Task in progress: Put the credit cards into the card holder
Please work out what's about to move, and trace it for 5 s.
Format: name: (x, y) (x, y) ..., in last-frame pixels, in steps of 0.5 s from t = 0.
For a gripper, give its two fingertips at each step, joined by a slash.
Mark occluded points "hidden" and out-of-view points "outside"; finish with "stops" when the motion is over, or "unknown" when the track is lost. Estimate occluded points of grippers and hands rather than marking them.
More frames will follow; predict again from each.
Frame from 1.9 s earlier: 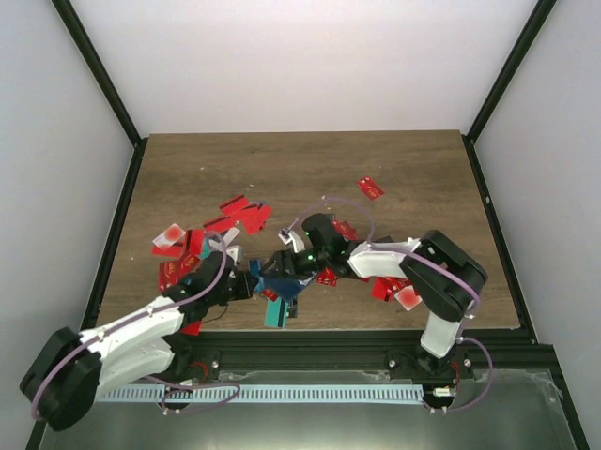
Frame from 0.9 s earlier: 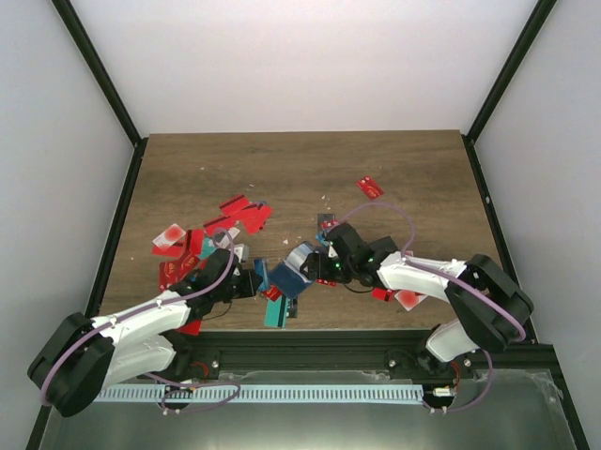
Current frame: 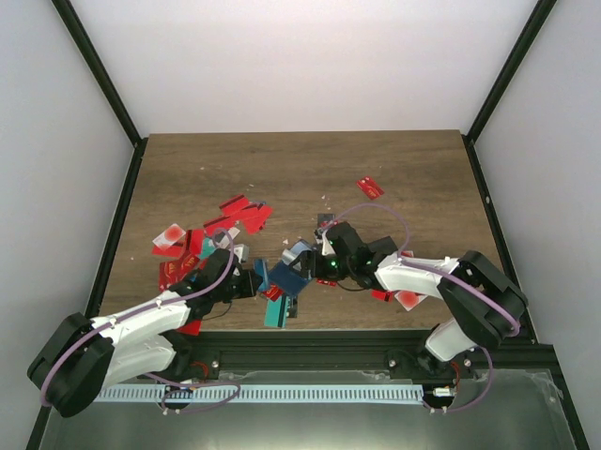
blue card holder: (293, 270) (292, 269) (291, 269) (292, 269) (294, 270) (296, 272) (299, 276) (298, 277) (297, 279) (293, 284) (292, 285)
blue credit card: (261, 275) (261, 275) (263, 255) (279, 254) (287, 262) (287, 270) (287, 273) (286, 275) (284, 276) (281, 285) (285, 294)
teal card with black stripe: (275, 312) (275, 312) (274, 313) (272, 313) (271, 313) (270, 314) (269, 314) (267, 315) (264, 316) (257, 316) (257, 317)
black credit card: (288, 305) (288, 305) (287, 305) (285, 306) (284, 307) (283, 307) (283, 308) (281, 309) (279, 310) (273, 310) (273, 310)
robot's left gripper: (262, 279)/(262, 279) (261, 279)/(261, 279) (262, 257)/(262, 257) (283, 258)/(283, 258) (287, 270)/(287, 270) (288, 276)/(288, 276) (286, 277)/(286, 277) (285, 279)/(285, 279) (284, 280)/(284, 280) (281, 290)/(281, 290) (284, 298)/(284, 298)
robot's right gripper: (290, 266)/(308, 269) (285, 275)/(300, 277) (289, 281)/(297, 282) (290, 284)/(295, 284) (289, 285)/(295, 285) (289, 278)/(300, 276) (299, 258)/(323, 251) (306, 260)/(326, 254) (317, 254)/(318, 254) (324, 271)/(324, 270) (322, 271)/(323, 271)

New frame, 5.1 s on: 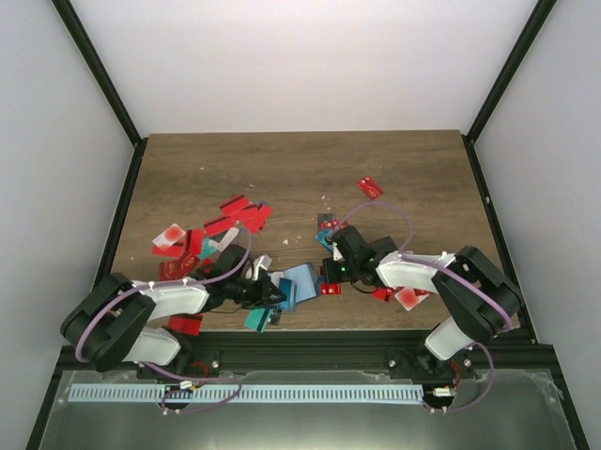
red VIP card: (331, 280) (330, 283) (329, 285) (329, 287) (329, 287) (328, 287) (328, 288) (326, 290) (323, 295) (319, 299) (318, 300)
robot's left gripper: (286, 298)/(286, 298) (286, 295)/(286, 295) (287, 291)/(287, 291) (290, 289)/(290, 289) (292, 289)/(292, 289) (292, 289)/(292, 289) (295, 288)/(295, 288) (299, 287)/(299, 287) (301, 287)/(304, 283) (290, 291)/(302, 281) (286, 291)/(305, 280)
robot's right gripper: (322, 271)/(323, 271) (322, 273)/(323, 273) (321, 278)/(322, 278) (318, 278)/(325, 277) (313, 273)/(319, 271) (318, 280)/(319, 280) (317, 282)/(317, 282) (316, 282)/(316, 282) (313, 287)/(313, 287) (311, 291)/(311, 291) (311, 291)/(311, 291)

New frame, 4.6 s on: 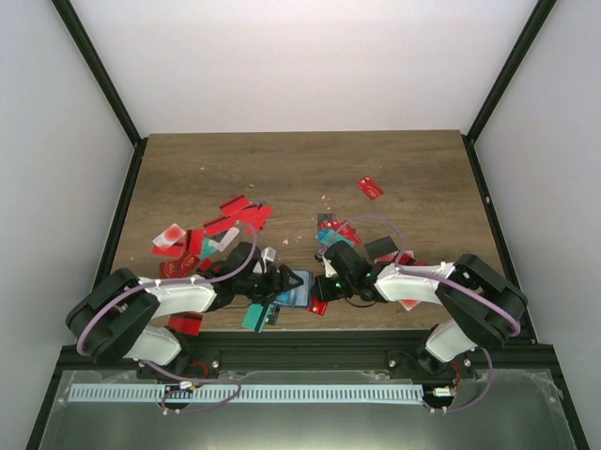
robot's left gripper: (286, 292)/(302, 282) (288, 289)/(307, 278) (300, 278)/(318, 269) (290, 282)/(316, 275) (281, 297)/(310, 294) (263, 297)/(295, 299) (270, 292)/(299, 293) (274, 292)/(303, 292) (280, 289)/(307, 288) (284, 285)/(310, 282) (291, 269)/(314, 266)

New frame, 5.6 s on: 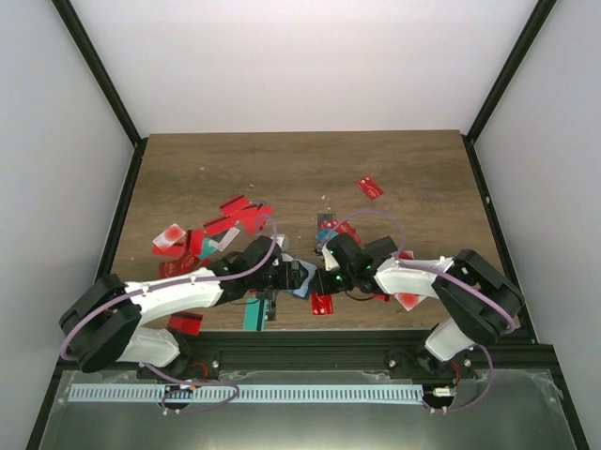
robot's left gripper: (285, 273)/(307, 273) (279, 282)/(291, 282) (277, 281)/(282, 282) (274, 286)/(278, 287) (274, 287)/(278, 288) (281, 288)/(284, 288) (289, 281)/(293, 282) (281, 282)/(288, 284) (273, 291)/(278, 292) (282, 286)/(286, 286) (288, 288)/(295, 290)
robot's right gripper: (310, 285)/(310, 285) (305, 266)/(305, 266) (305, 268)/(310, 268) (307, 263)/(313, 263) (310, 258)/(315, 258) (306, 260)/(311, 260) (306, 258)/(313, 258) (305, 249)/(316, 248) (308, 255)/(315, 254) (304, 257)/(310, 255) (304, 249)/(313, 248)

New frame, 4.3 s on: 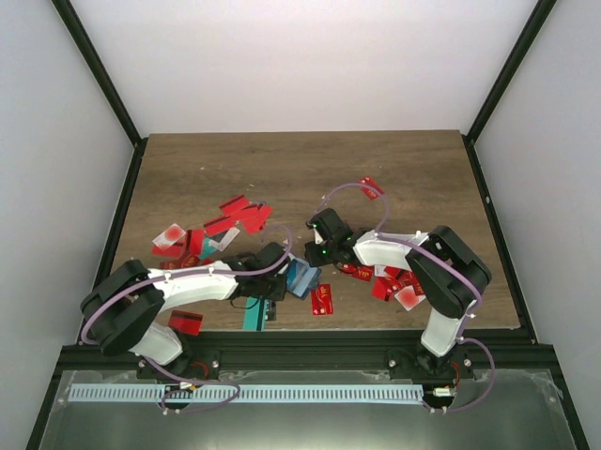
blue credit card: (294, 274) (297, 272) (300, 271) (300, 271) (300, 270) (304, 271) (308, 271) (311, 271) hidden hidden hidden
robot's left gripper: (277, 288)/(281, 289) (287, 286)/(292, 287) (288, 290)/(295, 291) (292, 275)/(297, 276) (285, 270)/(289, 271) (289, 271)/(293, 272) (298, 274)/(301, 275) (294, 275)/(297, 275) (266, 271)/(268, 271) stops
robot's right gripper: (306, 255)/(313, 254) (303, 256)/(310, 255) (304, 249)/(314, 249) (304, 268)/(313, 271) (304, 268)/(314, 272) (307, 269)/(317, 273) (308, 270)/(317, 273) (299, 266)/(309, 269) (283, 267)/(295, 269) (273, 267)/(287, 269) (264, 263)/(279, 264)

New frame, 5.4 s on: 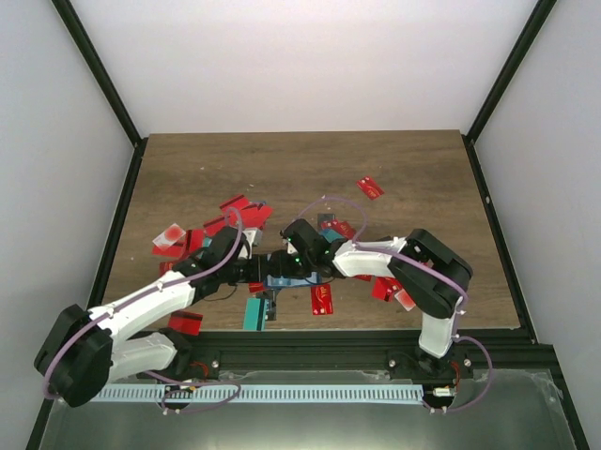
robot's left gripper: (270, 267)/(273, 267) (271, 259)/(274, 259) (285, 267)/(289, 268) (323, 262)/(330, 263) (337, 237)/(346, 239) (326, 228)/(334, 230) (327, 231)/(335, 233) (325, 238)/(332, 239) (334, 245)/(341, 245) (337, 252)/(343, 252) (334, 254)/(340, 255)
robot's right gripper: (265, 270)/(279, 271) (269, 260)/(283, 260) (308, 259)/(324, 260) (362, 244)/(387, 256) (357, 233)/(376, 244) (345, 239)/(358, 250) (341, 237)/(351, 250) (342, 241)/(350, 252) (341, 236)/(347, 245) (339, 236)/(345, 244) (345, 241)/(357, 246)

